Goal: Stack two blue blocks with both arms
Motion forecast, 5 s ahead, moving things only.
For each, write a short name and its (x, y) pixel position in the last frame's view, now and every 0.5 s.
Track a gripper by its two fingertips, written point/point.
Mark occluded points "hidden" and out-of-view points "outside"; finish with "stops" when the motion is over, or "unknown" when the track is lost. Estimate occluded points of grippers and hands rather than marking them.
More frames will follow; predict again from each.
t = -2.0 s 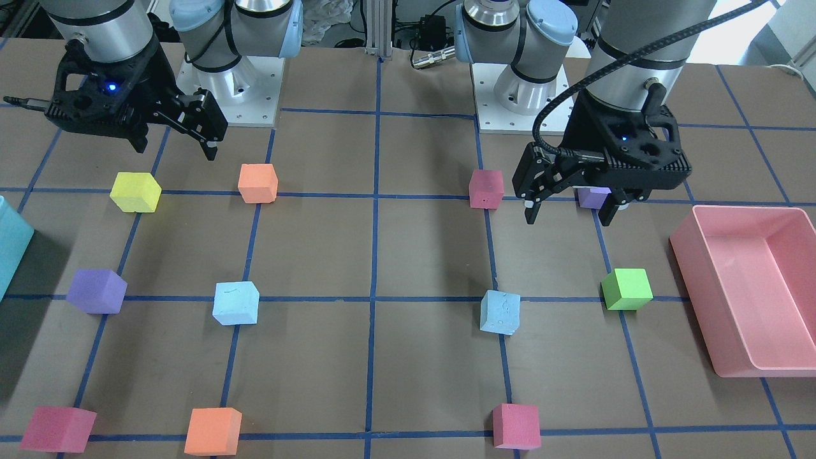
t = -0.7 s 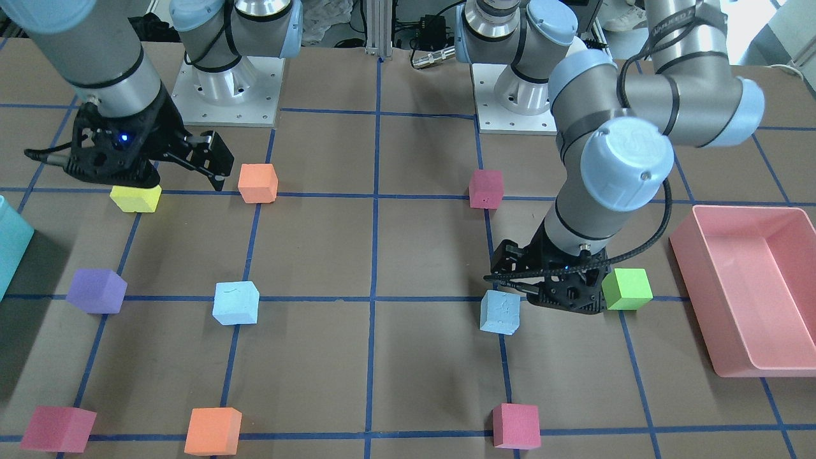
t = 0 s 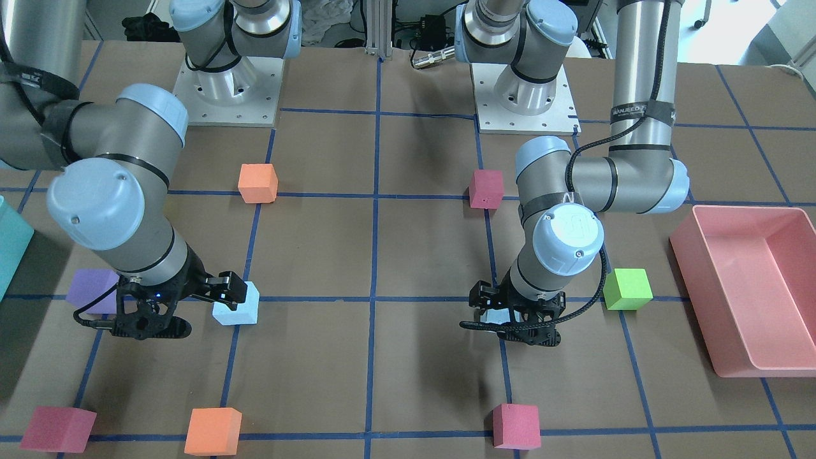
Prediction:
light blue block: (236, 303) (236, 303) (236, 303) (237, 318) (241, 355) (284, 377) (346, 393) (357, 397) (364, 399) stops
light blue block: (500, 312) (500, 314) (501, 316) (503, 316) (509, 311) (514, 311) (517, 312) (519, 317) (513, 325) (475, 344) (437, 364)
robot's left gripper: (530, 317)/(483, 310) (525, 315)/(481, 310) (516, 321)/(490, 318) (515, 323)/(490, 320) (524, 317)/(496, 314) (534, 307)/(505, 305) (536, 314)/(507, 313) (537, 319)/(508, 318) (536, 331)/(507, 330) (514, 342)/(485, 341) (470, 361)/(440, 362)
robot's right gripper: (233, 305)/(177, 303) (251, 313)/(200, 313) (262, 303)/(216, 304) (251, 314)/(220, 314) (247, 353)/(212, 353) (310, 392)/(276, 391) (367, 393)/(335, 393) (382, 389)/(351, 388) (390, 396)/(347, 396) (367, 389)/(311, 387) (248, 322)/(184, 312)

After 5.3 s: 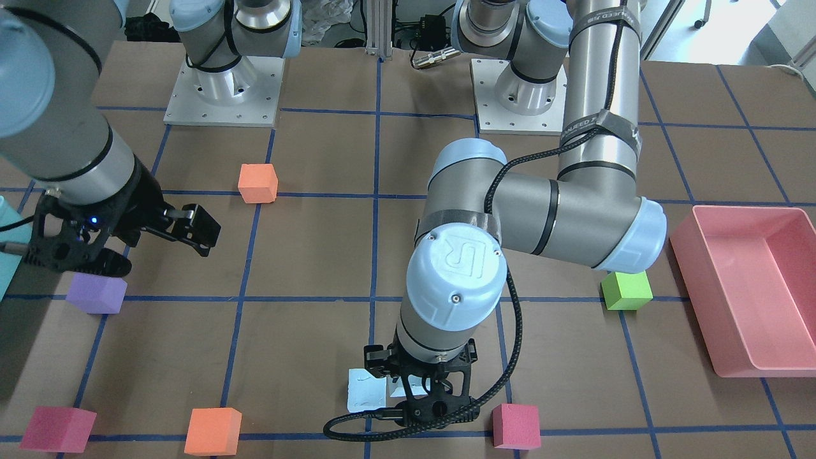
light blue block: (411, 377) (391, 382) (372, 387) (365, 391) (365, 393) (364, 391) stops
robot's left gripper: (429, 373)/(398, 375) (399, 384)/(369, 387) (384, 383)/(354, 386) (382, 385)/(353, 388) (383, 386)/(354, 389) (387, 392)/(344, 396) (398, 384)/(340, 389) (485, 326)/(421, 324) (561, 218)/(495, 212) (569, 196)/(506, 193) (580, 183)/(516, 181)
robot's right gripper: (207, 252)/(142, 243) (209, 218)/(147, 210) (218, 188)/(157, 181) (207, 171)/(143, 163) (214, 168)/(151, 162) (219, 167)/(155, 164) (218, 167)/(154, 164) (217, 166)/(153, 164) (217, 166)/(153, 164) (223, 165)/(160, 164) (228, 162)/(165, 161)

